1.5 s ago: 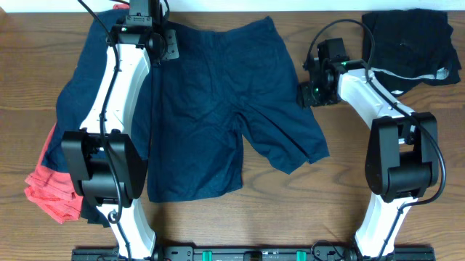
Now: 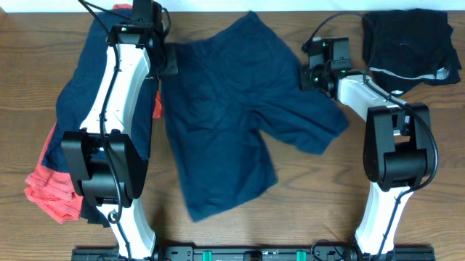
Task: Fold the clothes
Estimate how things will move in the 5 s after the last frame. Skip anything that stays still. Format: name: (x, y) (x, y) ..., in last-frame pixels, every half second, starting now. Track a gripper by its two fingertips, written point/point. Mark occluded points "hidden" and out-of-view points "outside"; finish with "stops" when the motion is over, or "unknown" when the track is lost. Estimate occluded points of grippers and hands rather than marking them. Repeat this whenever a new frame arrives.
navy blue shorts: (237, 113) (248, 113) (259, 113) (265, 113) (269, 112) (263, 112) (263, 112) (269, 110) (276, 109) (285, 100) (286, 99)
robot's left gripper: (163, 72)/(164, 72) (168, 94)/(168, 94) (184, 121)/(185, 121) (182, 130)/(200, 126) (160, 133)/(192, 127) (134, 124)/(168, 117) (115, 118)/(149, 109) (116, 117)/(149, 108) (126, 116)/(159, 109) (134, 118)/(167, 114) (133, 128)/(168, 127)
robot's right gripper: (301, 72)/(301, 72) (295, 59)/(295, 59) (294, 48)/(295, 48) (285, 49)/(311, 49) (298, 56)/(330, 57) (299, 103)/(332, 105) (282, 140)/(306, 141) (287, 153)/(312, 155) (312, 133)/(342, 140) (323, 102)/(353, 107) (324, 113)/(352, 118)

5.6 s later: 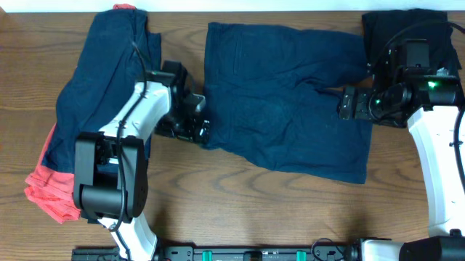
navy blue shorts: (286, 99) (286, 99) (282, 103) (276, 108) (275, 107) (275, 106) (272, 104) (257, 95) (255, 99) (260, 109) (268, 110)
robot's left gripper: (178, 136)/(206, 144) (193, 135)/(216, 144) (207, 144)/(208, 145) (192, 140)/(193, 140) (193, 137)/(193, 137) (193, 136)/(194, 136) (193, 137)/(193, 137) (179, 136)/(180, 136) (186, 145)/(187, 145) (188, 150)/(189, 150) (185, 122)/(186, 122)
robot's right gripper: (339, 108)/(377, 115) (335, 110)/(373, 116) (333, 119)/(366, 124) (325, 162)/(357, 173) (308, 195)/(339, 207) (308, 185)/(333, 200) (326, 191)/(326, 191) (344, 145)/(344, 145) (360, 126)/(360, 126) (373, 139)/(373, 139) (359, 97)/(359, 97)

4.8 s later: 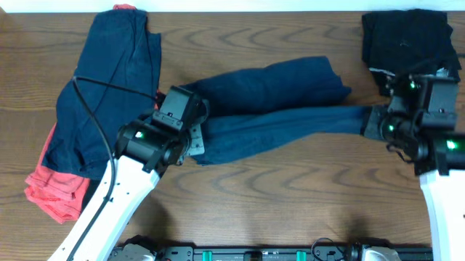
navy blue shorts: (264, 110) (269, 108) (257, 99) (251, 89) (255, 87) (261, 98) (259, 106) (256, 107) (252, 108) stops
robot's left gripper: (186, 136)/(187, 136) (179, 111)/(180, 110) (165, 83)/(165, 82) (160, 76)/(161, 76) (169, 90)/(170, 90) (164, 107)/(165, 107) (170, 102)/(171, 102) (166, 89)/(167, 89) (161, 94)/(173, 89) (145, 94)/(177, 84) (147, 116)/(178, 108)
robot's right gripper: (367, 112)/(367, 112) (338, 86)/(338, 86) (324, 61)/(324, 61) (328, 59)/(328, 59) (342, 73)/(342, 73) (356, 78)/(356, 78) (336, 67)/(336, 67) (316, 68)/(316, 68) (297, 66)/(313, 63) (292, 58)/(320, 51) (294, 73)/(322, 63)

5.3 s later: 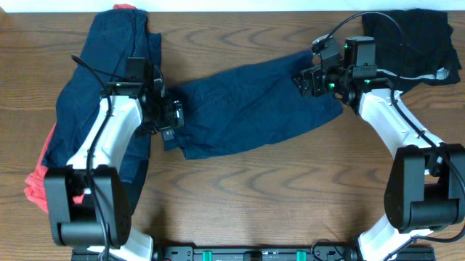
navy blue shorts: (251, 108) (254, 109) (256, 110) (258, 112) (242, 109) (238, 108) (240, 104) (252, 87) (261, 79) (266, 78) (270, 78)
robot's left gripper: (153, 128)/(183, 122) (162, 132)/(189, 127) (180, 129)/(191, 126) (187, 132)/(188, 132) (172, 116)/(173, 116) (169, 118)/(170, 118) (176, 105)/(177, 104) (225, 73)/(226, 73) (262, 65)/(263, 65) (267, 71)/(268, 71) (260, 64)/(279, 64)
robot's right gripper: (292, 77)/(316, 67) (288, 78)/(311, 68) (287, 77)/(309, 67) (292, 74)/(308, 68) (300, 74)/(300, 74) (297, 88)/(297, 88) (296, 92)/(296, 92) (294, 89)/(294, 89) (289, 89)/(289, 89) (285, 87)/(285, 87) (310, 46)/(310, 46)

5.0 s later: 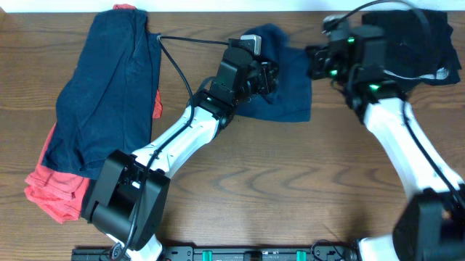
navy blue shorts: (270, 78) (270, 80) (270, 80) (270, 80) (272, 80) (272, 80) (259, 78) (259, 79) (272, 78) (292, 67) (302, 67)
robot's left gripper: (260, 64)/(279, 64) (249, 64)/(280, 63) (212, 82)/(243, 80) (207, 85)/(239, 85) (203, 86)/(235, 86) stops
robot's right gripper: (310, 46)/(310, 46) (324, 53)/(324, 53) (297, 82)/(311, 82) (291, 93)/(311, 94) (293, 90)/(322, 91) (282, 81)/(309, 86) (280, 83)/(285, 84) (271, 83)/(271, 83) (296, 78)/(296, 78) (319, 65)/(319, 65) (328, 67)/(328, 68)

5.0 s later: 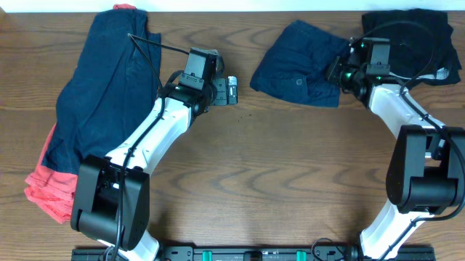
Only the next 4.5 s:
navy blue shorts: (302, 67) (317, 46) (350, 24) (388, 10) (423, 4) (416, 1) (407, 4) (417, 26) (418, 34) (417, 35)
robot's right gripper: (328, 67)/(328, 68) (334, 33)/(335, 33) outside outside outside outside outside (424, 38)/(425, 40) (433, 38)/(436, 57) (416, 4)/(441, 10)

